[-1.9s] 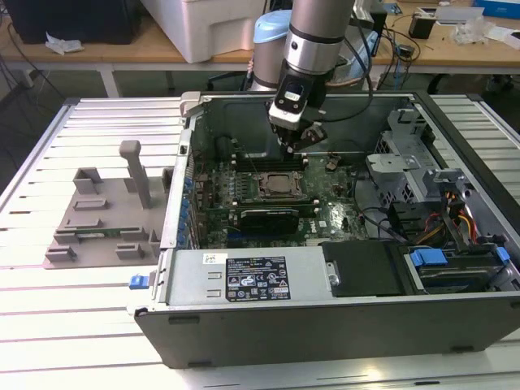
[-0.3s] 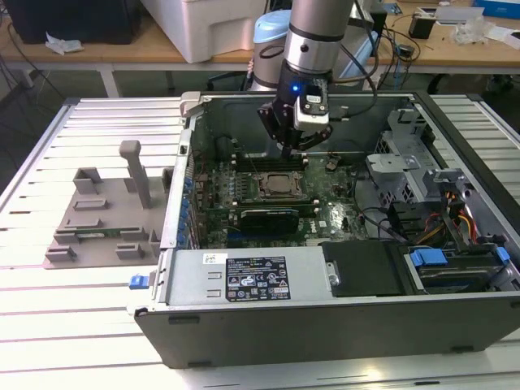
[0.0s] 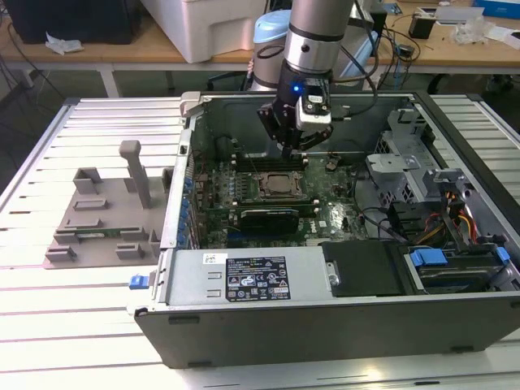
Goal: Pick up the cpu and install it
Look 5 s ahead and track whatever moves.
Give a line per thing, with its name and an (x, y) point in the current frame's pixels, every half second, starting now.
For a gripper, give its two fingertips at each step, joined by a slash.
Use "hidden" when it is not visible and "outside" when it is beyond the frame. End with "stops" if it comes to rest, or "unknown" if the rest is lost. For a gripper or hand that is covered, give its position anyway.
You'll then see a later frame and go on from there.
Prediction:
CPU socket hooked metal lever: (252, 163) (252, 163) (252, 163) (252, 163) (252, 163) (252, 163) (252, 163) (252, 163) (252, 163) (257, 164) (270, 164)
gripper: (286, 162)/(285, 162) (287, 163)/(286, 163) (287, 163)/(287, 163) (288, 163)/(288, 163) (287, 160)/(287, 160) (284, 160)/(283, 160) (270, 160)/(270, 160) (239, 160)/(239, 160) (238, 154)/(237, 154) (245, 151)/(245, 151) (262, 150)/(261, 150)

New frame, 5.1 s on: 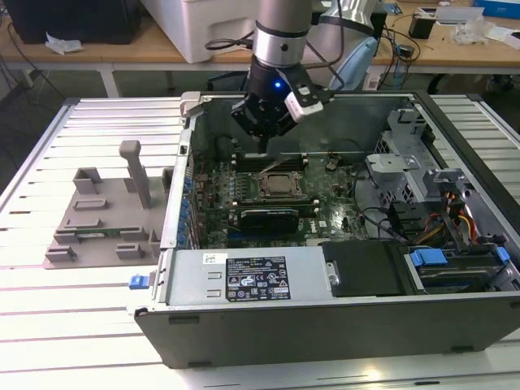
CPU socket hooked metal lever: (273, 164) (275, 165) (275, 165) (275, 165) (276, 166) (277, 167) (277, 169) (278, 170) stops
gripper: (263, 151)/(263, 151) (268, 156)/(267, 156) (267, 162)/(267, 162) (267, 164)/(267, 164) (268, 164)/(268, 164) (275, 166)/(275, 166) (281, 169)/(281, 169) (282, 169)/(281, 169) (282, 172)/(282, 172) (282, 168)/(282, 168) (284, 177)/(284, 177)

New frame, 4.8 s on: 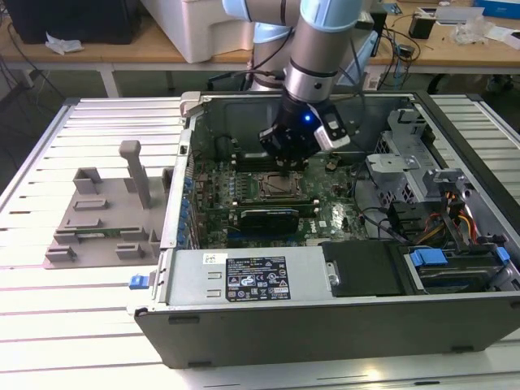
gripper: (284, 173)/(283, 173) (285, 181)/(285, 181) (286, 173)/(286, 173) (288, 160)/(287, 160) (288, 159)/(287, 159) (288, 159)/(287, 159) (291, 166)/(291, 166) (286, 177)/(286, 177) (279, 184)/(279, 184) (270, 190)/(270, 190) (264, 195)/(264, 195)

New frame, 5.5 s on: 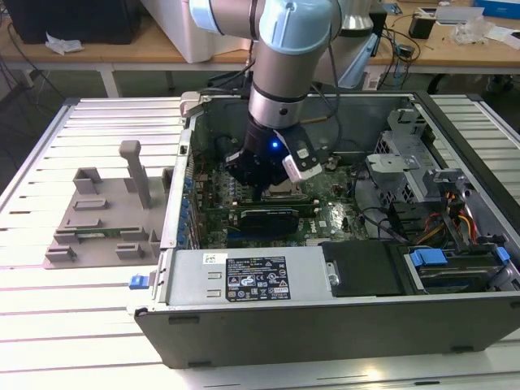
gripper: (256, 197)/(256, 197) (256, 196)/(255, 196) (256, 197)/(255, 197) (256, 188)/(256, 188) (256, 177)/(256, 177) (262, 171)/(262, 171) (273, 177)/(273, 177) (274, 183)/(274, 183) (271, 189)/(271, 189) (267, 194)/(267, 194) (257, 196)/(257, 196)

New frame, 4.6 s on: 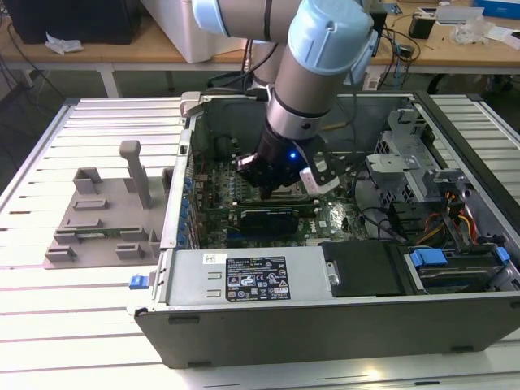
gripper: (265, 195)/(265, 195) (257, 196)/(256, 196) (256, 196)/(256, 196) (256, 197)/(256, 197) (256, 197)/(256, 197) (256, 197)/(256, 197) (257, 192)/(257, 192) (260, 192)/(260, 192) (265, 188)/(265, 188) (277, 186)/(277, 186) (279, 187)/(279, 187)

